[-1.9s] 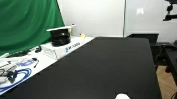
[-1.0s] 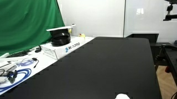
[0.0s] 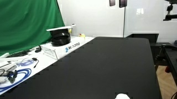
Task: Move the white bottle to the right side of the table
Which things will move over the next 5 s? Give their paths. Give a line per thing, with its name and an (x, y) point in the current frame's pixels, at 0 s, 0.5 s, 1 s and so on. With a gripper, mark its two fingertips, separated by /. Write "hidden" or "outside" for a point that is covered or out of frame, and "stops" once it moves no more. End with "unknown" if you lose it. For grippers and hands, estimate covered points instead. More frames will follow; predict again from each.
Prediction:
black two-finger gripper: (112, 6)/(122, 7) (113, 14)/(133, 18) (113, 22)/(143, 29) (109, 30)/(137, 39) (104, 38)/(128, 49) (100, 49)/(123, 63) (102, 68)/(129, 89) (103, 79)/(132, 95) (105, 87)/(137, 98) (110, 89)/(143, 98) (115, 93)/(140, 98)

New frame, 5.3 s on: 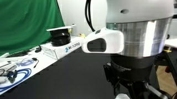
white pill bottle: (123, 98) (121, 95) (119, 78) (119, 51) (124, 36) (126, 33) (121, 35) (112, 40) (101, 44) (98, 46) (98, 47)
black two-finger gripper: (117, 96)/(133, 98) (117, 90)/(128, 95) (116, 68)/(123, 76) (118, 43)/(123, 46) (124, 29)/(127, 31) (124, 26)/(128, 27) (120, 29)/(123, 30) (112, 34)/(114, 36) (101, 39)/(102, 40) (98, 42)/(98, 43) (98, 39)/(98, 41)

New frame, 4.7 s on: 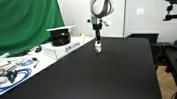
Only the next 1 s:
black two-finger gripper: (98, 42)/(98, 44) (97, 37)/(98, 39) (97, 32)/(97, 34)

